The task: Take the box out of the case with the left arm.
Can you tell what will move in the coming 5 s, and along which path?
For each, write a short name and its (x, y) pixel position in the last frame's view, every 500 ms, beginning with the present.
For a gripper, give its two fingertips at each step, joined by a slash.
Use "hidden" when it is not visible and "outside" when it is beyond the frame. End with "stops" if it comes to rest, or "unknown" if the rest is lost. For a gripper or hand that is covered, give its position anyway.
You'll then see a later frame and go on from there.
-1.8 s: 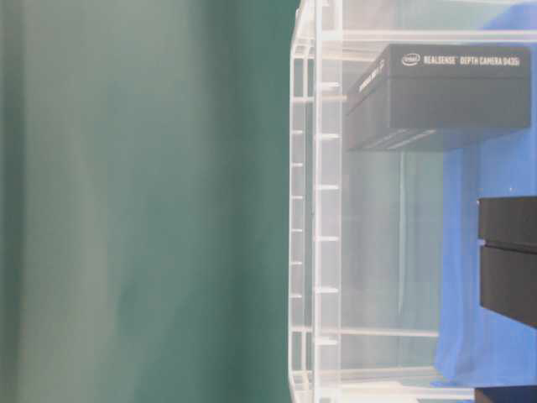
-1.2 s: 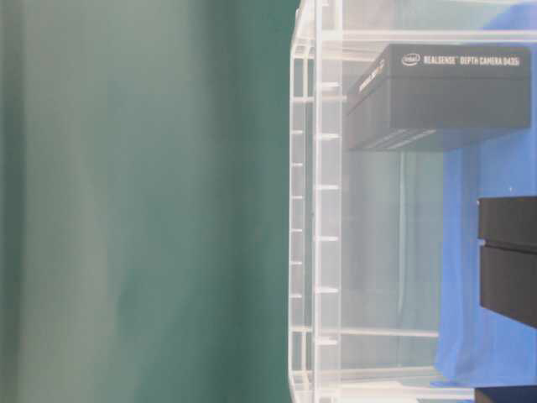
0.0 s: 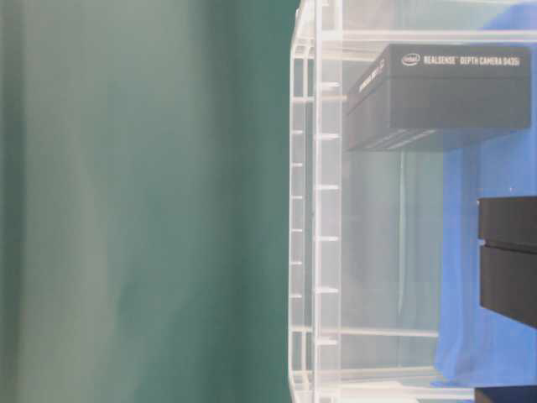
black two-finger gripper: outside outside (230, 184)/(243, 268) (257, 55)/(274, 144) (272, 43)/(283, 134) (274, 49)/(284, 137) (274, 50)/(285, 138) (291, 59)/(299, 147) (322, 70)/(328, 155) (359, 72)/(365, 153) (376, 65)/(382, 145)

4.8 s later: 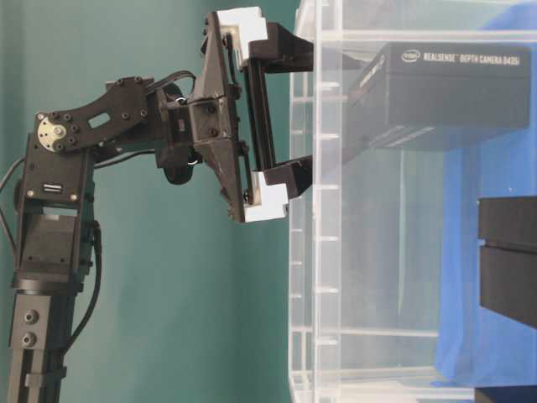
black RealSense camera box: (438, 97) (438, 98) (438, 100) (365, 99) (292, 98) (219, 97) (124, 121) (123, 122) (123, 123) (120, 120) (112, 113)
black two-finger gripper: (368, 64)/(373, 144) (390, 67)/(397, 147) (413, 71)/(421, 149) (344, 72)/(353, 150) (275, 74)/(285, 151) (205, 76)/(217, 151) (125, 99)/(141, 173) (125, 99)/(140, 174) (125, 100)/(140, 174) (123, 97)/(138, 173) (117, 89)/(134, 169)

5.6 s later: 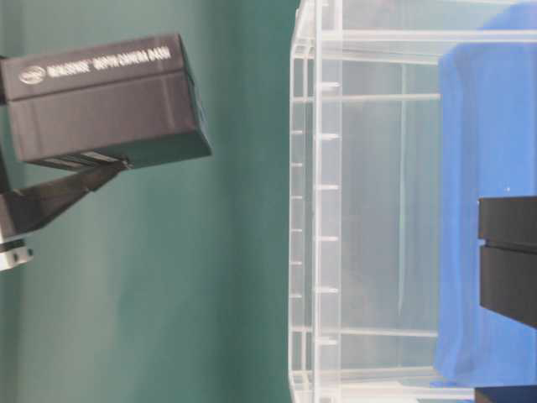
black RealSense camera box: (103, 104) (90, 73) (88, 80) (123, 78) (295, 73) (462, 69) (504, 67) (509, 74) (511, 70) stops
black two-finger gripper: (110, 79)/(129, 164) (45, 22)/(68, 149) (0, 8)/(17, 158) (47, 6)/(73, 154) (282, 3)/(308, 140) (512, 0)/(535, 127) outside outside outside outside (281, 0)/(317, 116)

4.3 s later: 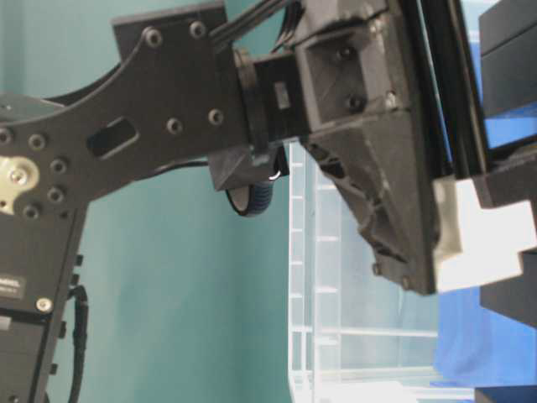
black two-finger gripper: outside (281, 0)/(317, 116) (291, 0)/(326, 122) (309, 66)/(334, 217) outside outside outside outside outside outside outside

